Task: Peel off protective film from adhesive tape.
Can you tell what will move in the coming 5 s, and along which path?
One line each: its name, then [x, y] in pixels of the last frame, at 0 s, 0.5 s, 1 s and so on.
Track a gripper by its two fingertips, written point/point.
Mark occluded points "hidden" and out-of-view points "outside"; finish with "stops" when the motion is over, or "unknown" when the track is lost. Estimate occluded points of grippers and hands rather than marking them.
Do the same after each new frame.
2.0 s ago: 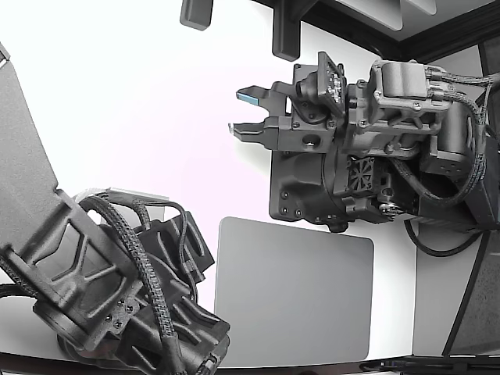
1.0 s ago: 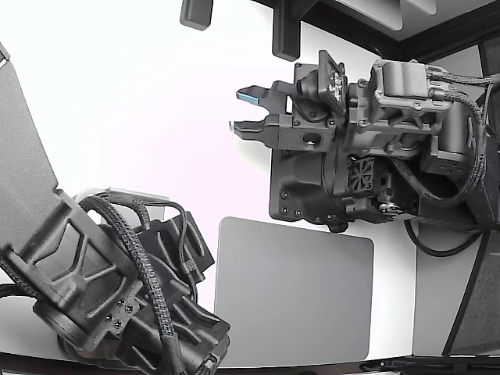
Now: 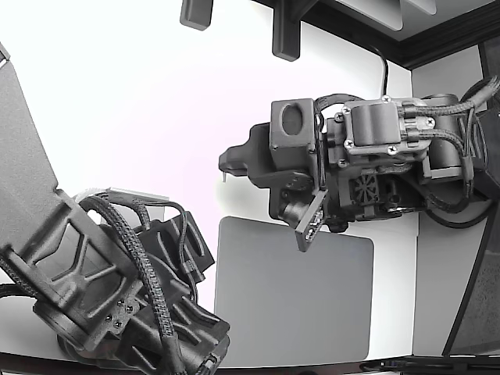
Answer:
right gripper: [220, 165]/[221, 168] [199, 154]/[202, 158] [190, 164]/[192, 168] [187, 168]/[189, 172] [184, 177]/[186, 180] [177, 182]/[180, 187] [175, 187]/[178, 190] stops

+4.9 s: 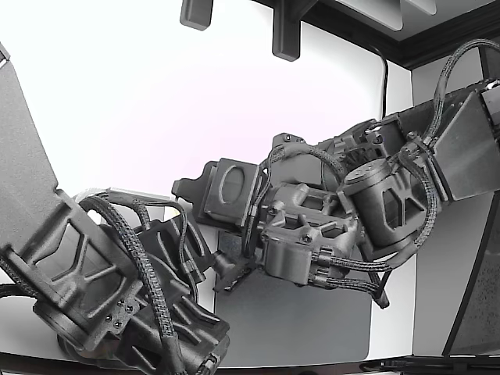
right gripper: [172, 187]/[174, 191] [172, 187]/[174, 191] [172, 187]/[174, 191] [172, 189]/[175, 193] [173, 191]/[175, 195] [170, 194]/[173, 198] [173, 195]/[175, 198] stops

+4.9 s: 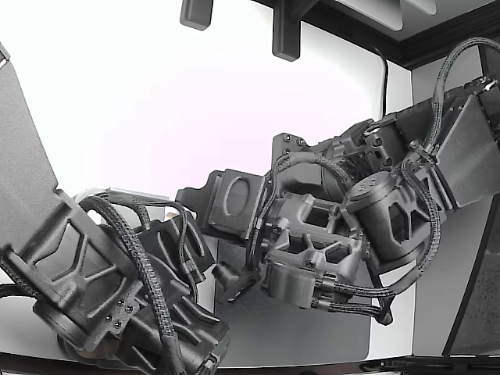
right gripper: [176, 196]/[178, 200] [175, 199]/[177, 203] [174, 202]/[177, 205] [174, 202]/[177, 205] [176, 202]/[179, 206] [179, 202]/[181, 206] [187, 197]/[190, 201] [224, 152]/[226, 167] [236, 121]/[234, 147] [243, 96]/[239, 132] [235, 99]/[230, 134]

